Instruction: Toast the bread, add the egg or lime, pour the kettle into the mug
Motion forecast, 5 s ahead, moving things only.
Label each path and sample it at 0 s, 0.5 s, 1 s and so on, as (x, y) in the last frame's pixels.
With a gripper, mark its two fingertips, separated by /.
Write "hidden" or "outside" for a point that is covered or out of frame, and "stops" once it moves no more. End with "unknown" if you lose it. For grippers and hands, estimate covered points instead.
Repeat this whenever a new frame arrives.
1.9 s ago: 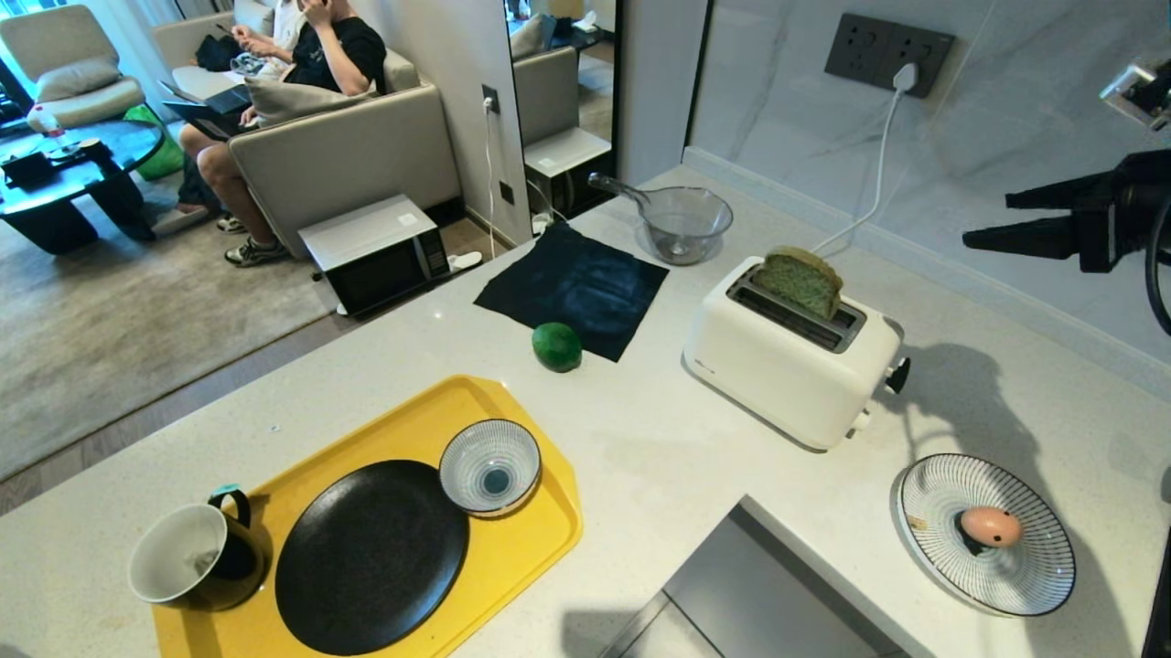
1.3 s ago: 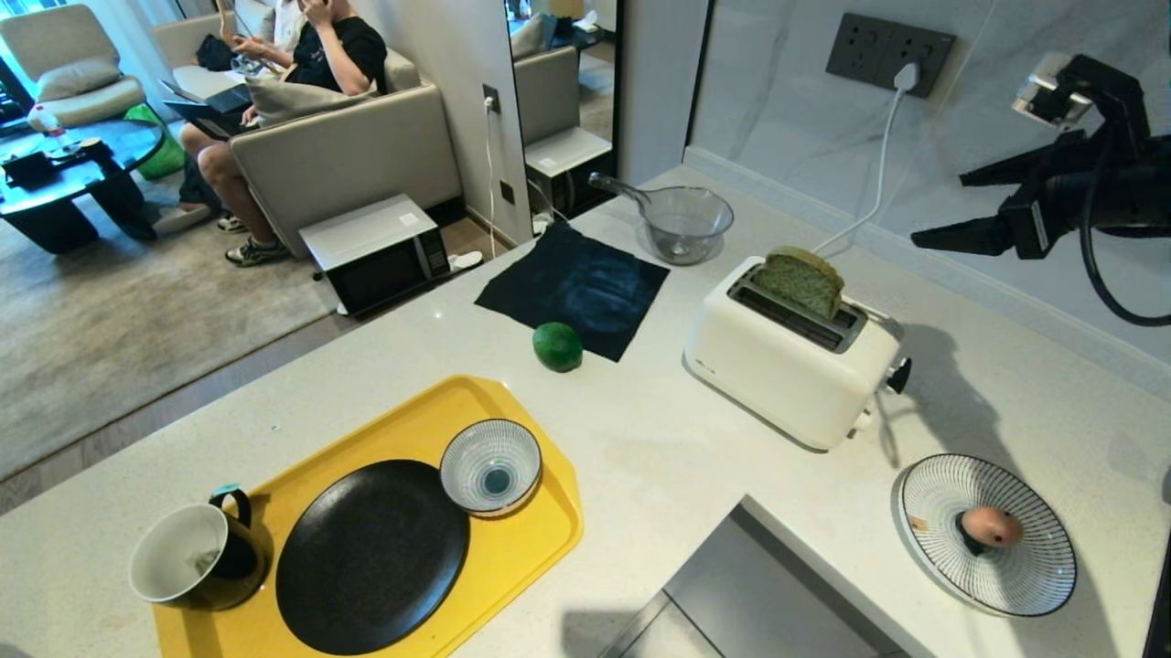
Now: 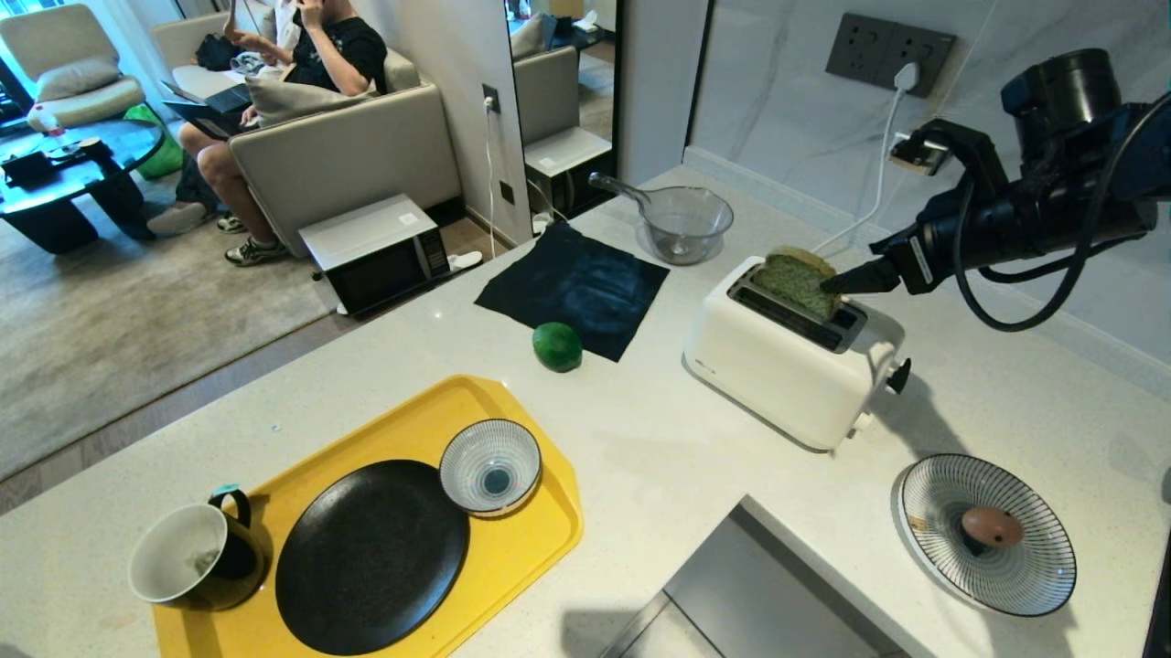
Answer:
green bread slice: (794, 303) (794, 303) (794, 303) (794, 303) (794, 303) (794, 302) (798, 297) (824, 259) (859, 205) (905, 126) (964, 119)
robot's right gripper: (824, 295)/(873, 258) (811, 306)/(858, 267) (797, 304)/(842, 261) (793, 303)/(838, 260) (798, 299)/(830, 268) (814, 284)/(815, 283) (818, 282)/(820, 281) (844, 249)/(845, 248) (904, 185)/(906, 184) (954, 101)/(957, 100) (1027, 92)/(1030, 91)

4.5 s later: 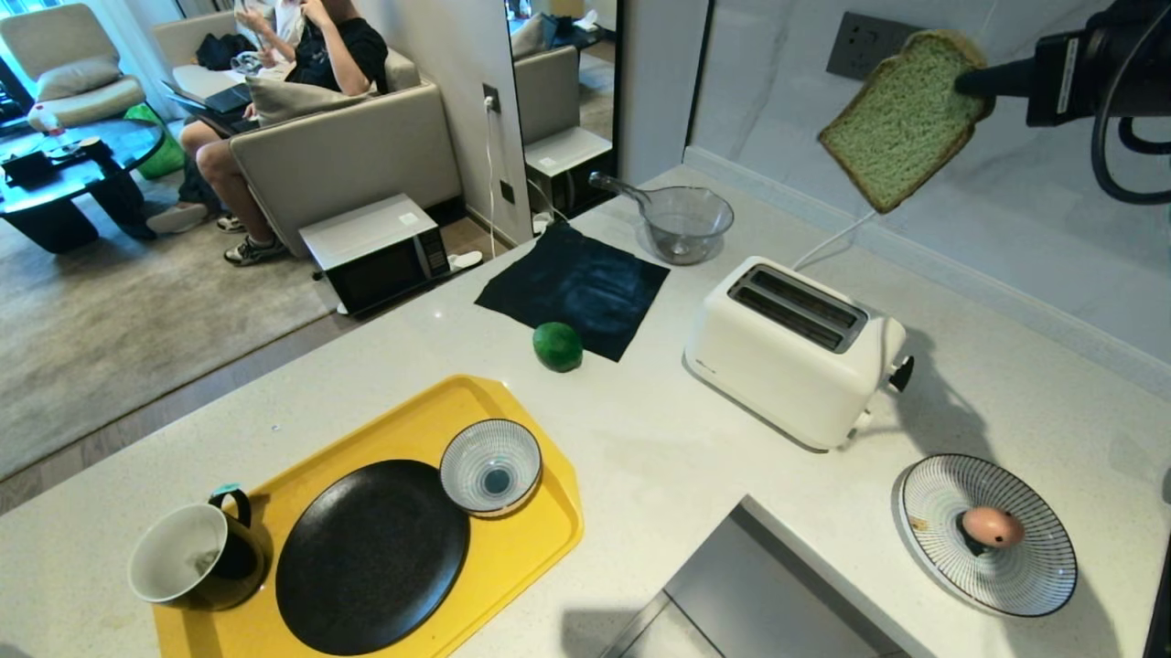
green bread slice: (908, 121) (969, 119) (1001, 115) (1036, 136) (1065, 135) (1061, 122) (1056, 129) (1057, 131) (1050, 132) (1051, 135) (1056, 147)
robot's right gripper: (960, 97)/(963, 96) (1031, 92)/(1035, 92) (1064, 92)/(1067, 92) (1095, 116)/(1098, 115) (1145, 111)/(1149, 110) (1159, 92)/(1163, 90) (1148, 105)/(1152, 103) (1148, 107)/(1152, 105) (1154, 104)/(1158, 103) (1156, 106)/(1161, 104) (1150, 121)/(1154, 120)

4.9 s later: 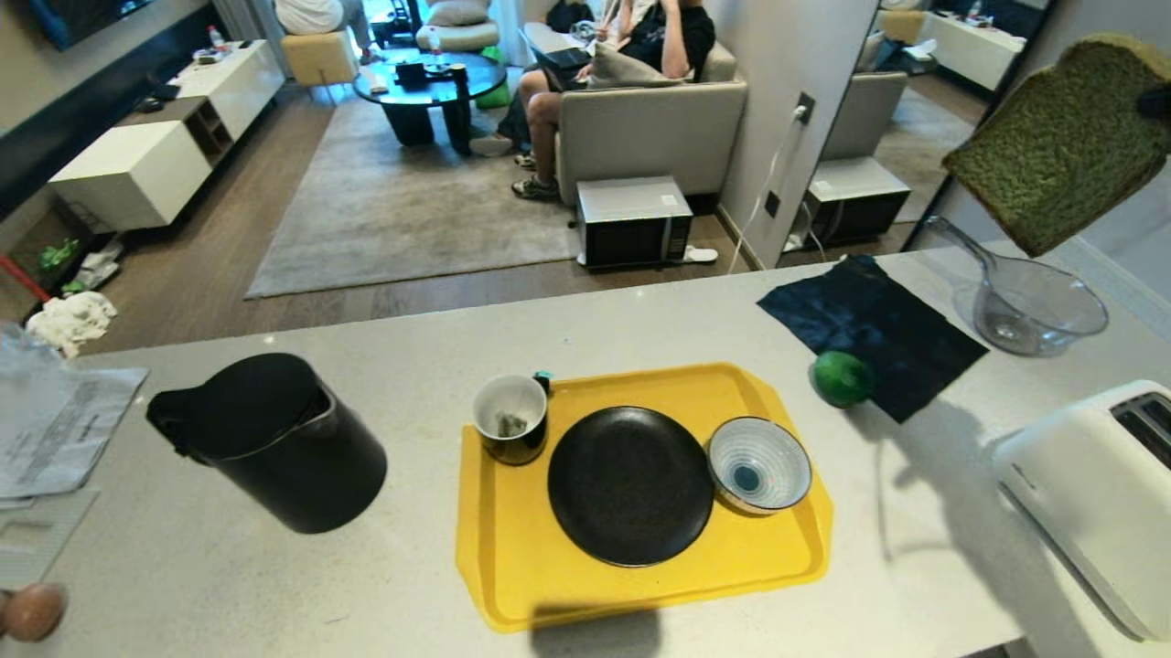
green bread slice: (1058, 141) (1043, 187) (997, 303) (925, 481) (824, 511) (730, 521) (671, 506) (654, 492) (654, 485) (656, 480) (658, 471)
robot's right gripper: (1153, 117)/(1158, 115) (1136, 147)/(1140, 146) (1073, 265)/(1076, 263) (987, 477)/(989, 473) (874, 511)/(876, 508) (751, 529)/(752, 525) (682, 508)/(683, 505) (663, 488)/(665, 484) (662, 486)/(664, 483) (667, 483)/(669, 481) (659, 464)/(661, 461)

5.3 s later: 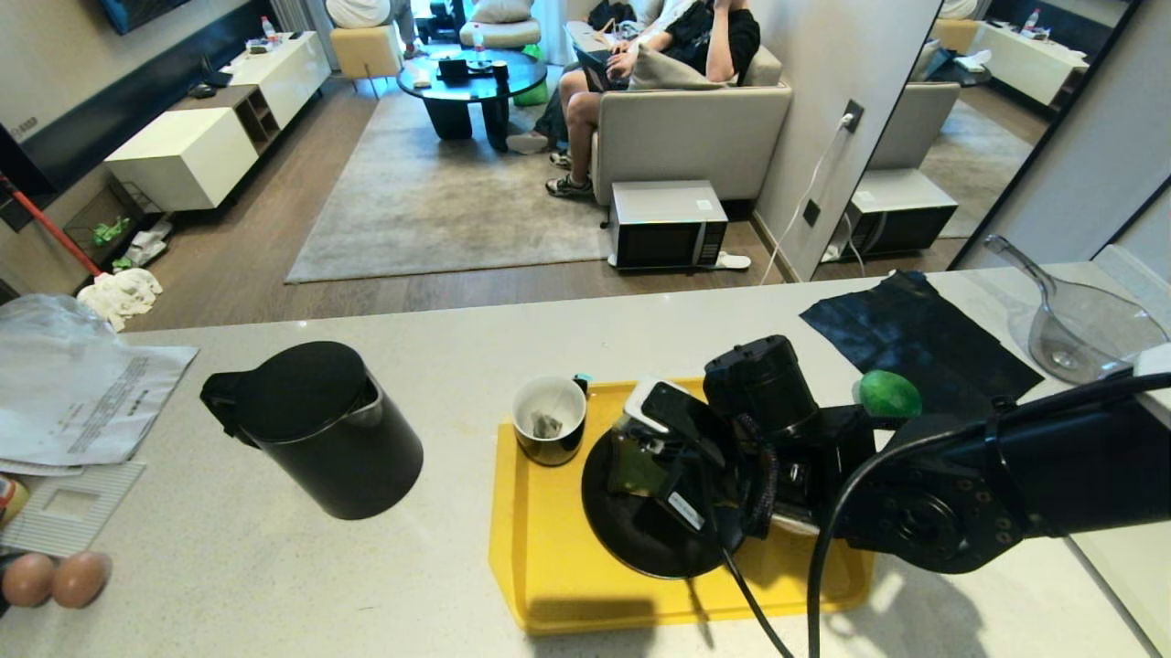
robot's right gripper: (663, 469)/(665, 467) (680, 465)/(682, 462) (688, 474)/(690, 472) (682, 484)/(683, 481) (675, 492)/(676, 490) (669, 505)/(681, 480) (656, 513)/(687, 453) (645, 518)/(682, 445) (659, 518)/(695, 440) (655, 498)/(694, 420) (658, 446)/(711, 369)

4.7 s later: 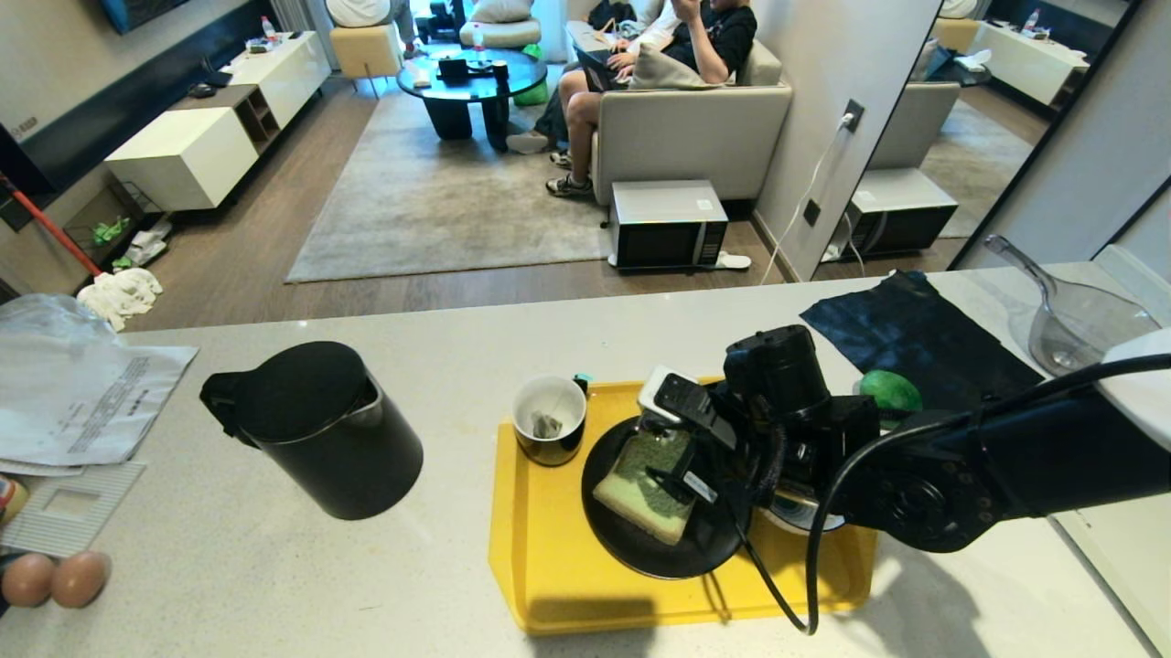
robot's right gripper: (654, 482)/(697, 404) (672, 413)/(736, 337) (735, 369)/(787, 316) (835, 293)/(837, 292) (932, 230)/(934, 229) (1037, 156)/(1040, 156) outside outside outside outside outside

